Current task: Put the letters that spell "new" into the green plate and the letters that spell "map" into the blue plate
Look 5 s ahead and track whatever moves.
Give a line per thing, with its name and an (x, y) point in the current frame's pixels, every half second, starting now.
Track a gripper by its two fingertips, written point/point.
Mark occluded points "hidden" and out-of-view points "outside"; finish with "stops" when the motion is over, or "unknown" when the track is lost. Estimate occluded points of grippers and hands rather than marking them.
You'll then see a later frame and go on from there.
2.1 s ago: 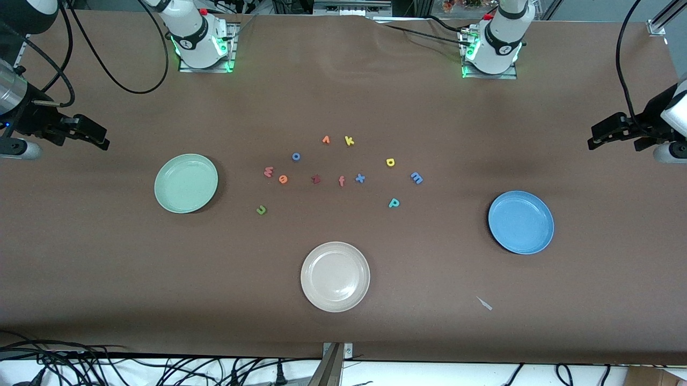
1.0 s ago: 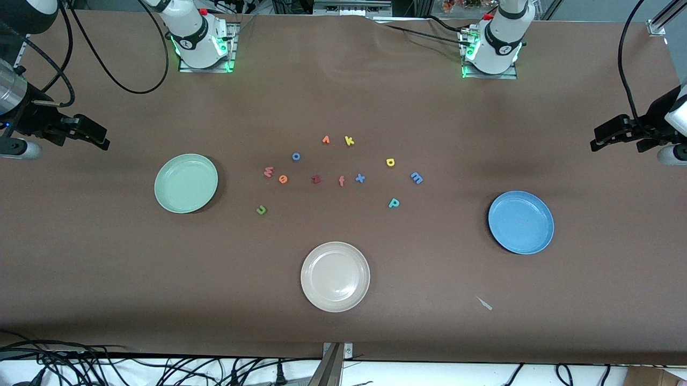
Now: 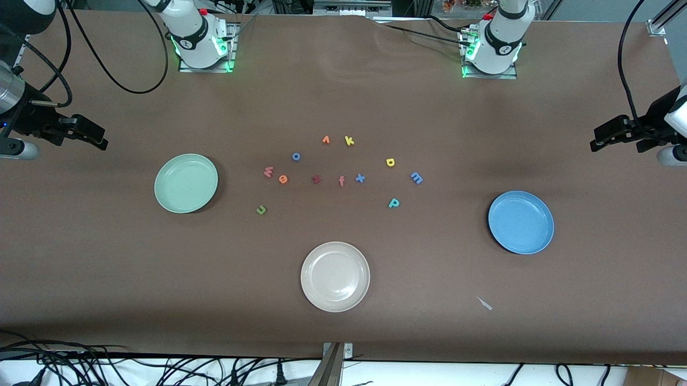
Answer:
robot's right gripper: (64, 142)/(104, 146) (55, 138)/(96, 143) (53, 135)/(94, 140) (53, 135)/(94, 140) (53, 136)/(94, 140) (69, 137)/(109, 140) (69, 137)/(109, 140) (70, 137)/(110, 140) (70, 137)/(111, 140) (76, 137)/(116, 139) (105, 145)/(145, 144)

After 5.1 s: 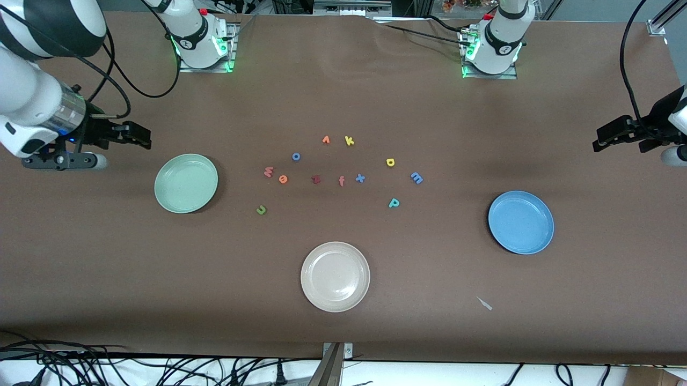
pink letter w: (268, 172) (268, 172) (268, 172) (268, 172) (268, 172) (268, 172) (268, 172) (257, 175) (220, 179) hidden (189, 177)
robot's left gripper: (595, 148)/(639, 148) (590, 151)/(633, 151) (569, 167)/(607, 160) (518, 175)/(555, 171) (456, 181)/(488, 175) (420, 179)/(447, 168) (406, 183)/(429, 170) (406, 183)/(423, 173) (410, 181)/(417, 177) (414, 180)/(421, 176) (455, 189)/(464, 187)
robot's right gripper: (110, 146)/(148, 146) (156, 153)/(192, 160) (185, 151)/(219, 158) (224, 156)/(252, 164) (247, 167)/(267, 172) (252, 169)/(271, 174) (261, 171)/(275, 174) (262, 174)/(269, 175) (206, 178)/(214, 179) (173, 173)/(186, 174) (189, 170)/(218, 176)

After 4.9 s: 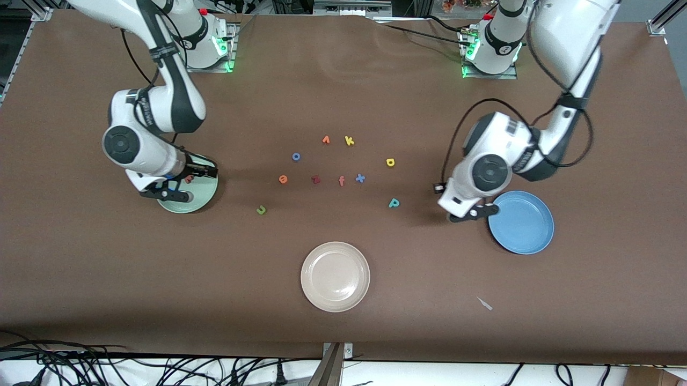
orange letter e: (283, 179) hidden hidden hidden hidden hidden (195, 181) hidden (192, 184) stops
robot's left gripper: (448, 186)/(456, 185) (503, 203)/(513, 203) (516, 218)/(526, 219) (498, 215)/(526, 217) (447, 189)/(477, 188) (406, 166)/(434, 164) (386, 160)/(412, 157) (379, 161)/(400, 159) (384, 162)/(394, 161) (393, 165)/(400, 164) (447, 193)/(456, 193)
robot's right gripper: (183, 171)/(211, 175) (245, 171)/(269, 183) (268, 176)/(288, 189) (276, 179)/(289, 187) (275, 182)/(282, 186) (209, 180)/(217, 183) (180, 173)/(191, 176) (213, 180)/(242, 180) (246, 198)/(268, 192) (246, 209)/(263, 202) (248, 216)/(264, 208)

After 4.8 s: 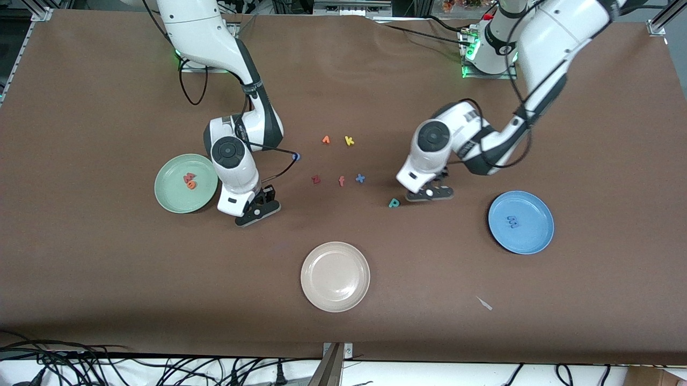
robot's left gripper: (417, 180)/(425, 180) (485, 205)/(494, 206) (512, 211)/(529, 215) (460, 207)/(490, 212) (397, 193)/(426, 198) (379, 197)/(407, 204) (384, 199)/(410, 207) (388, 201)/(404, 206) (391, 203)/(399, 205) (435, 215)/(444, 217) (499, 219)/(508, 221)
robot's right gripper: (247, 215)/(264, 207) (250, 215)/(266, 207) (256, 213)/(263, 210) (189, 201)/(198, 198) (171, 187)/(191, 180) (151, 180)/(182, 167) (124, 153)/(163, 147) (110, 153)/(151, 149) (98, 145)/(138, 145) (66, 136)/(106, 141) (54, 132)/(93, 136)

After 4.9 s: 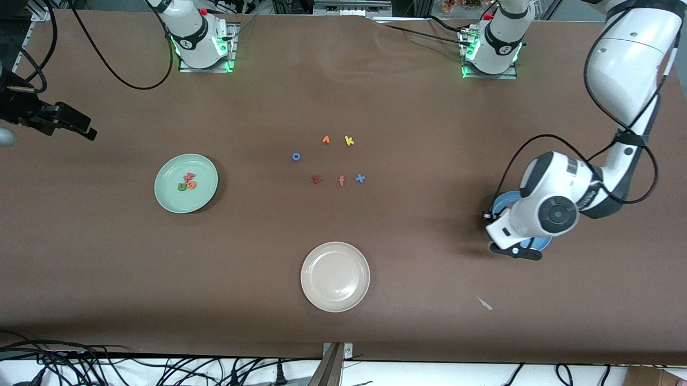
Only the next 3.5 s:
robot's left gripper: (493, 219)/(502, 221) (514, 219)/(529, 222) (516, 221)/(547, 226) (534, 214)/(568, 216) (557, 198)/(594, 195) (577, 137)/(621, 140) (572, 138)/(616, 139) (569, 140)/(611, 140)
robot's right gripper: (55, 132)/(94, 137) (64, 131)/(106, 132) stops

